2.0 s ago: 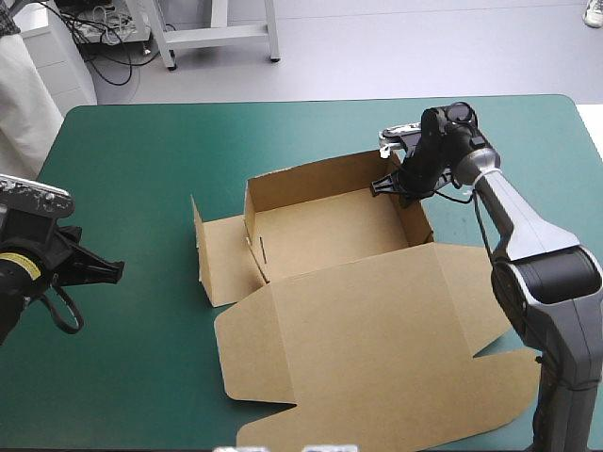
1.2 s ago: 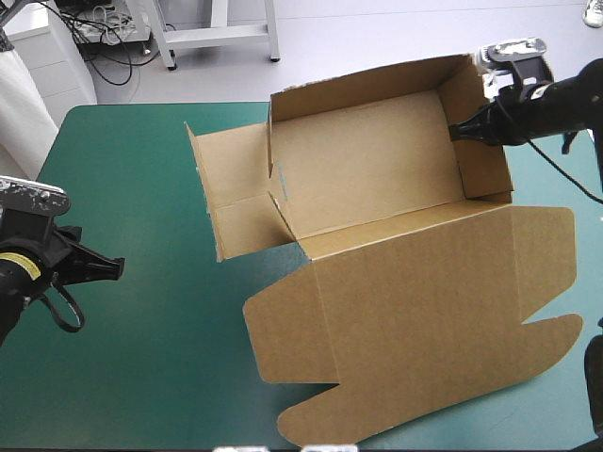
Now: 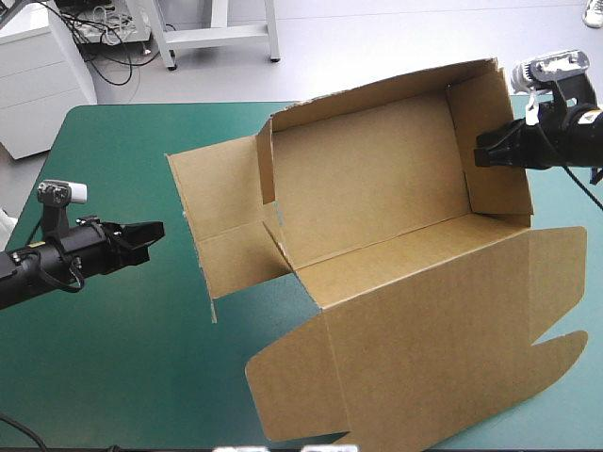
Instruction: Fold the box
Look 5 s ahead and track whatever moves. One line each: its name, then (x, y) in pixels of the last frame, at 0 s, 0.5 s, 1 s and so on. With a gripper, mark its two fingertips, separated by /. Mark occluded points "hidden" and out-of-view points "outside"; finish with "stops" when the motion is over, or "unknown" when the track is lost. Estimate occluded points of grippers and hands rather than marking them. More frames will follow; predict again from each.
brown cardboard box: (398, 259) (394, 260) (391, 261) (386, 257) (382, 250) (375, 246) (366, 241) (358, 237) (351, 234) (345, 230) (340, 226)
left gripper: (163, 227)/(163, 234) (181, 229)/(181, 235) (198, 230)/(199, 236) (218, 230)/(219, 235) (230, 197)/(231, 202) (241, 189)/(242, 194) (244, 182)/(245, 186) (245, 173)/(246, 178) (252, 167)/(253, 173) (264, 162)/(263, 168) (268, 147)/(246, 144)
right gripper: (496, 141)/(505, 139) (491, 142)/(500, 140) (486, 142)/(495, 140) (481, 140)/(491, 138) (466, 135)/(476, 133) (456, 131)/(465, 129) (448, 127)/(457, 126) (440, 124)/(449, 123) (436, 123)/(445, 121) stops

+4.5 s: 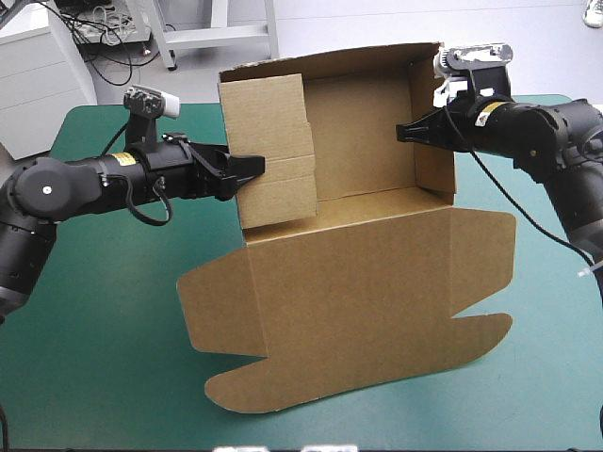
brown cardboard box: (345, 231) (340, 226) (337, 227) (338, 234) (336, 245) (336, 257) (343, 271) (345, 276) (340, 271) (347, 283) (354, 301)
left gripper: (264, 162)/(264, 169) (269, 148)/(247, 145) (263, 135)/(238, 140) (260, 141)/(235, 146) (254, 152)/(234, 155) (249, 162)/(234, 164) (251, 173)/(235, 175) (254, 178)/(236, 180) (248, 176)/(233, 178) (253, 190)/(242, 192) (261, 207)/(251, 208)
right gripper: (433, 121)/(443, 120) (432, 122)/(442, 121) (430, 124)/(440, 124) (429, 131)/(439, 130) (428, 143)/(438, 142) (428, 155)/(437, 154) (428, 167)/(437, 166) (427, 171)/(436, 170) (426, 168)/(436, 167) (430, 180)/(440, 179) (429, 197)/(438, 196)

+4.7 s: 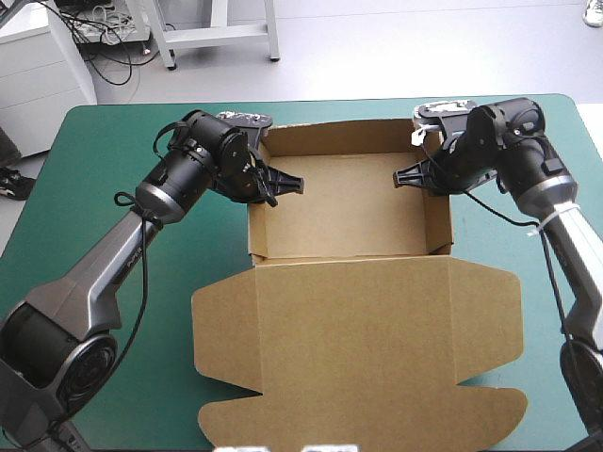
brown cardboard box: (356, 297) (352, 304) (347, 312) (343, 320) (341, 319) (339, 319) (338, 318) (338, 318) (338, 318) (338, 318) (366, 314)
left gripper: (261, 203)/(251, 204) (261, 211)/(251, 212) (262, 219)/(251, 219) (262, 226)/(251, 226) (259, 204)/(240, 203) (256, 182)/(228, 180) (231, 203)/(204, 201) (190, 277)/(171, 274) (150, 350)/(139, 348) (142, 363)/(132, 360) (139, 365)/(102, 356)
right gripper: (433, 192)/(443, 191) (425, 202)/(434, 200) (416, 211)/(425, 209) (407, 220)/(417, 218) (403, 208)/(429, 203) (399, 197)/(442, 189) (398, 194)/(448, 185) (395, 203)/(444, 194) (392, 212)/(440, 203) (395, 218)/(424, 212) (421, 210)/(435, 206)

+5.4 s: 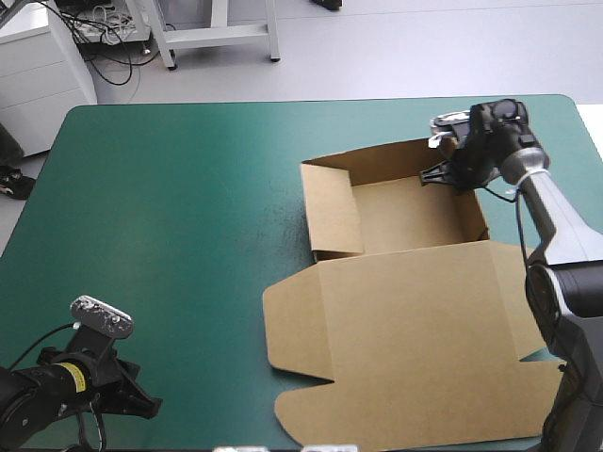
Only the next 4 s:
brown cardboard box: (410, 306) (498, 281) (516, 282) (520, 278) stops
left gripper: (138, 370)/(55, 351) (132, 366)/(49, 347) (129, 363)/(45, 346) (131, 363)/(46, 346) (130, 361)/(43, 348) (129, 360)/(41, 351) (135, 357)/(47, 351) (143, 363)/(59, 356) (147, 368)/(64, 360)
right gripper: (458, 193)/(468, 190) (585, 201)/(596, 201) (589, 204)/(601, 205) (577, 185)/(601, 188) (541, 188)/(575, 190) (504, 192)/(548, 192) (499, 260)/(551, 260) (502, 345)/(559, 347) (502, 367)/(562, 371)

